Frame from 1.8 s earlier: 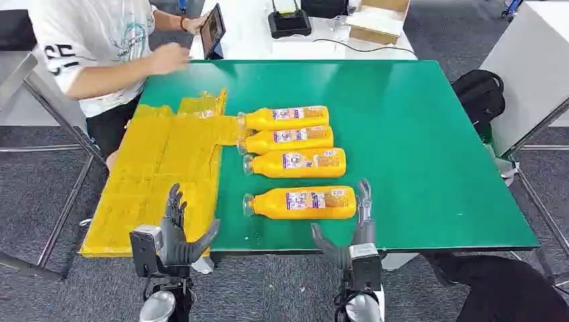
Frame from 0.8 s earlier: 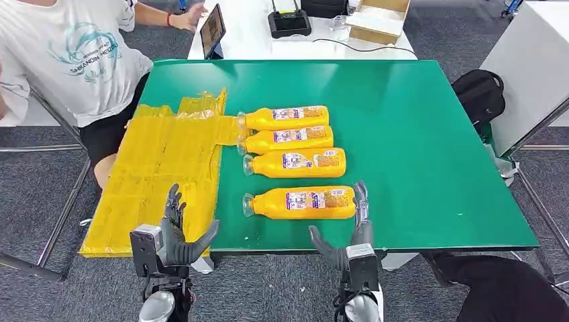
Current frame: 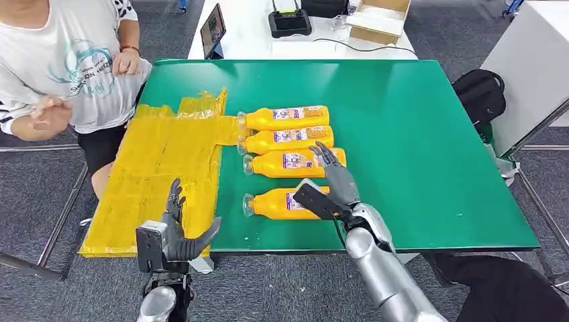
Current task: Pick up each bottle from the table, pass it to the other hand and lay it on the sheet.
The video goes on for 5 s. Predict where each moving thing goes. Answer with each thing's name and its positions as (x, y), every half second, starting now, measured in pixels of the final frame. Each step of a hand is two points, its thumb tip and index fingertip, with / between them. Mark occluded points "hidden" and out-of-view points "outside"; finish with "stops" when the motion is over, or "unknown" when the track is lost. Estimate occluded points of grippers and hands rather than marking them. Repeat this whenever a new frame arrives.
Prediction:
orange juice bottle: (302, 203) (302, 203) (302, 201) (301, 199) (301, 199) (301, 199) (302, 195) (301, 197) (305, 167) (302, 148) (268, 172)
black tablet: (212, 31) (212, 31) (212, 31) (212, 31) (212, 31) (213, 32) (213, 33) (212, 34) (216, 32) (220, 31) (225, 31)
left robot hand: (220, 218)/(178, 179) (221, 215)/(181, 175) (222, 215)/(182, 176) (222, 214)/(182, 176) (219, 214)/(179, 177) (217, 213)/(177, 179) (217, 213)/(177, 178) (217, 210)/(179, 175) (220, 213)/(185, 175) (224, 216)/(192, 176) (235, 220)/(203, 179)
right robot hand: (300, 191)/(311, 147) (294, 212)/(294, 164) (297, 218)/(294, 170) (301, 220)/(298, 173) (305, 218)/(305, 172) (309, 218)/(307, 173) (311, 213)/(308, 180) (312, 214)/(308, 181) (314, 195)/(323, 157) (309, 183)/(329, 142) (282, 206)/(295, 163)
human hand (person in white shirt) on the left: (49, 98)/(66, 102) (127, 36)/(139, 51) (125, 42)/(137, 53) (126, 48)/(138, 56) (126, 56)/(138, 60) (125, 56)/(134, 60) (132, 50)/(140, 52) (123, 51)/(134, 57) (122, 41)/(132, 46) (119, 34)/(128, 37) (106, 33)/(121, 36)
human hand (person in white shirt) on the right: (115, 62)/(119, 74) (127, 53)/(129, 62) (116, 67)/(117, 79) (114, 67)/(113, 83) (154, 34)/(156, 46) (205, 5)/(214, 13) (204, 4)/(214, 17) (204, 16)/(209, 23) (207, 17)/(212, 24) (207, 17)/(211, 25) (194, 19)/(194, 28)

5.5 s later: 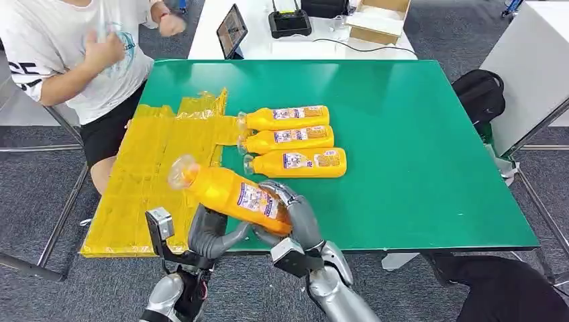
orange juice bottle: (234, 197) (228, 203) (222, 210) (215, 214) (211, 214) (212, 213) (201, 201) (179, 183) (170, 171) (158, 170) (148, 177)
orange juice bottle: (297, 163) (297, 163) (297, 163) (297, 163) (297, 163) (306, 178) (317, 203) stops
left robot hand: (246, 224)/(214, 182) (244, 224)/(217, 180) (242, 224)/(220, 178) (238, 222)/(221, 181) (232, 218)/(219, 189) (234, 216)/(219, 188) (227, 204)/(209, 177) (206, 185)/(184, 159) (191, 178)/(166, 148) (183, 181)/(159, 148) (183, 193)/(164, 158)
right robot hand: (254, 229)/(260, 183) (246, 236)/(252, 191) (238, 244)/(243, 199) (231, 247)/(236, 203) (228, 246)/(233, 202) (224, 251)/(234, 199) (232, 251)/(242, 191) (264, 235)/(266, 175) (296, 215)/(299, 153) (321, 204)/(331, 135) (331, 205)/(350, 127)
human hand (person in white shirt) on the left: (92, 33)/(114, 35) (101, 20)/(121, 21) (110, 8)/(128, 8) (131, 19)/(145, 22) (196, 83)/(205, 96) (267, 157)/(272, 174) (275, 168)/(280, 183) (242, 117)/(246, 130) (181, 68)/(188, 76) (145, 37)/(153, 44) (146, 37)/(155, 44)
human hand (person in white shirt) on the right: (181, 21)/(177, 31) (162, 32)/(158, 42) (143, 42)/(140, 52) (133, 49)/(131, 60) (137, 53)/(136, 64) (142, 54)/(143, 67) (147, 54)/(147, 67) (145, 57)/(144, 71) (142, 60)/(138, 74) stops

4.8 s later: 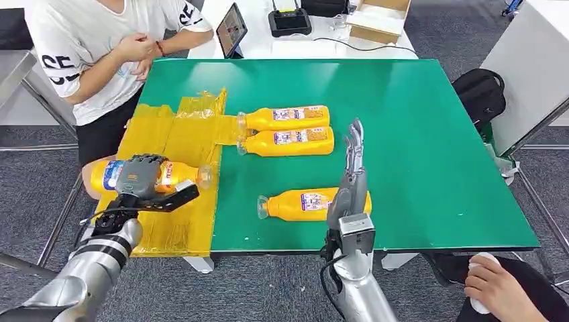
orange juice bottle: (148, 177) (146, 177) (140, 177) (148, 180) (154, 182) (157, 181) (157, 181) (157, 181) (160, 178) (167, 144) (170, 101)
white handheld controller: (483, 282) (483, 284) (482, 288) (494, 287) (510, 288) (541, 295) (559, 294) hidden hidden hidden hidden
left robot hand: (184, 193)/(164, 158) (182, 193)/(163, 158) (178, 190)/(158, 157) (180, 193)/(168, 156) (183, 196)/(175, 155) (184, 198)/(179, 154) (186, 201)/(187, 152) (190, 189)/(187, 139) (185, 161)/(157, 113) (174, 152)/(124, 113) (183, 168)/(132, 128)
right robot hand: (331, 205)/(349, 127) (331, 205)/(350, 126) (331, 205)/(351, 125) (325, 209)/(341, 128) (321, 212)/(333, 130) (321, 211)/(333, 131) (323, 209)/(337, 132) (325, 207)/(339, 133) (302, 207)/(315, 141) (277, 205)/(296, 151) (285, 208)/(304, 158)
human hand (person in white shirt) on the left: (144, 36)/(153, 43) (149, 38)/(158, 44) (149, 37)/(158, 44) (146, 37)/(154, 43) (141, 36)/(149, 40) (132, 31)/(144, 33) (135, 33)/(144, 32) (136, 43)/(144, 45) (133, 93)/(138, 104) (139, 121)/(135, 134) (145, 73)/(142, 83)
human hand (person in white shirt) on the right: (140, 61)/(133, 74) (140, 62)/(134, 76) (140, 63)/(134, 77) (139, 63)/(133, 75) (137, 62)/(131, 72) (134, 59)/(127, 66) (134, 58)/(126, 68) (134, 55)/(128, 68) (136, 44)/(128, 63) stops
human hand (person in black): (497, 265)/(470, 259) (497, 267)/(472, 260) (495, 270)/(469, 264) (510, 273)/(480, 262) (526, 276)/(496, 262) (552, 280)/(524, 270) (567, 281)/(544, 274) (567, 280)/(555, 285) (568, 284)/(561, 290) outside outside

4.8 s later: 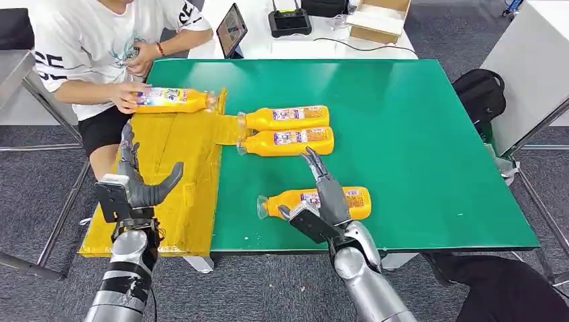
orange juice bottle: (317, 204) (320, 204) (323, 204) (324, 204) (324, 204) (324, 204) (320, 191) (318, 183) (316, 164) (315, 145) (294, 155)
left robot hand: (180, 164)/(128, 125) (187, 173)/(138, 134) (193, 183)/(147, 144) (196, 187)/(151, 148) (196, 189)/(153, 150) (199, 189)/(158, 151) (203, 189)/(163, 152) (209, 186)/(170, 149) (222, 191)/(190, 150) (234, 197)/(210, 151) (245, 204)/(230, 149)
right robot hand: (281, 207)/(302, 154) (291, 210)/(307, 165) (300, 213)/(312, 176) (308, 213)/(320, 180) (310, 213)/(323, 180) (324, 218)/(328, 173) (337, 214)/(335, 167) (337, 207)/(331, 172) (331, 193)/(338, 155) (326, 179)/(345, 139) (306, 189)/(325, 148)
human hand (person in white shirt) on the left: (149, 87)/(142, 100) (139, 52)/(141, 58) (129, 17)/(140, 17) (128, 6)/(144, 2) (130, 13)/(151, 12) (158, 28)/(167, 35) (158, 28)/(167, 35) (161, 33)/(169, 40) (194, 72)/(201, 83) (227, 111)/(233, 125) (252, 142)/(258, 156)
human hand (person in white shirt) on the right: (135, 44)/(125, 62) (137, 45)/(127, 65) (138, 46)/(129, 67) (141, 48)/(132, 70) (142, 49)/(134, 69) (143, 52)/(135, 71) (143, 52)/(134, 71) (144, 53)/(136, 74) (143, 51)/(132, 70) (142, 48)/(128, 67) (143, 52)/(133, 68)

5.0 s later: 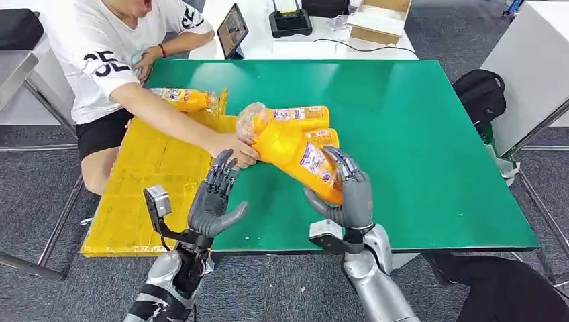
orange juice bottle: (294, 155) (248, 176) (227, 187) (224, 190) (221, 190) (222, 186) (205, 178) (174, 168) (142, 159) (144, 166) (146, 173)
orange juice bottle: (293, 145) (299, 184) (302, 200) stops
left robot hand: (245, 204)/(230, 149) (252, 204)/(237, 148) (254, 204)/(238, 148) (247, 202)/(239, 155) (242, 199)/(234, 162) (244, 193)/(232, 160) (231, 186)/(218, 154) (206, 181)/(192, 147) (180, 176)/(166, 140) (177, 181)/(166, 144) (173, 186)/(166, 149)
right robot hand: (306, 189)/(325, 148) (265, 211)/(277, 166) (246, 222)/(255, 176) (241, 225)/(248, 179) (237, 225)/(243, 179) (231, 232)/(244, 176) (243, 229)/(258, 165) (269, 217)/(278, 149) (295, 205)/(298, 133) stops
human hand (person in white shirt) on the left: (252, 142)/(258, 156) (247, 171)/(251, 187) (198, 117)/(206, 128) (140, 60)/(151, 64) (120, 48)/(133, 49) (120, 46)/(134, 47) (126, 42)/(140, 45) (136, 37)/(148, 41) (145, 31)/(157, 37) (148, 32)/(159, 38) (151, 33)/(161, 39)
human hand (person in black): outside outside outside outside outside outside outside outside (490, 266)/(463, 261) (492, 272)/(463, 266) (494, 279)/(463, 271)

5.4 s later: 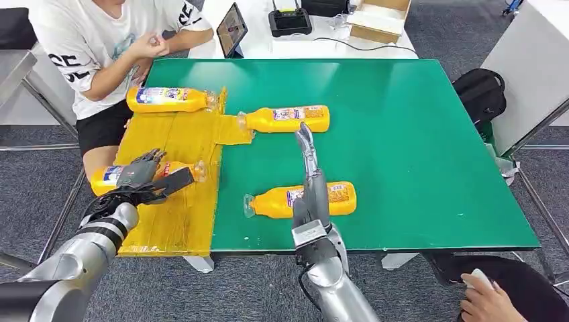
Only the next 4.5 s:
orange juice bottle: (148, 178) (148, 178) (147, 182) (147, 182) (155, 149) (163, 117) stops
orange juice bottle: (302, 200) (302, 200) (302, 200) (302, 200) (302, 200) (301, 200) (301, 201) (298, 198) (291, 196) (284, 185)
white handheld controller: (479, 297) (549, 294) hidden hidden hidden hidden hidden hidden hidden hidden
left robot hand: (171, 190)/(165, 152) (178, 190)/(165, 149) (168, 149)/(171, 124) (151, 141)/(130, 111) (180, 168)/(155, 129) (210, 194)/(180, 148) (216, 193)/(187, 147) (222, 193)/(193, 147) (227, 194)/(200, 148) (221, 190)/(189, 148)
right robot hand: (296, 201)/(298, 133) (295, 199)/(295, 134) (298, 199)/(297, 138) (261, 204)/(278, 147) (288, 212)/(295, 158) (315, 221)/(311, 170) (325, 219)/(320, 170) (329, 218)/(323, 174) (320, 216)/(314, 178) (310, 212)/(312, 175)
human hand (person in white shirt) on the left: (153, 34)/(163, 39) (151, 30)/(163, 36) (127, 36)/(136, 44) (116, 160)/(100, 194) (120, 130)/(112, 164) (124, 100)/(123, 134) (114, 170)/(108, 189) (120, 171)/(112, 190) outside outside
human hand (person in black): (496, 284)/(463, 276) (565, 303)/(525, 271) (568, 281)/(557, 272) outside outside outside outside outside outside outside

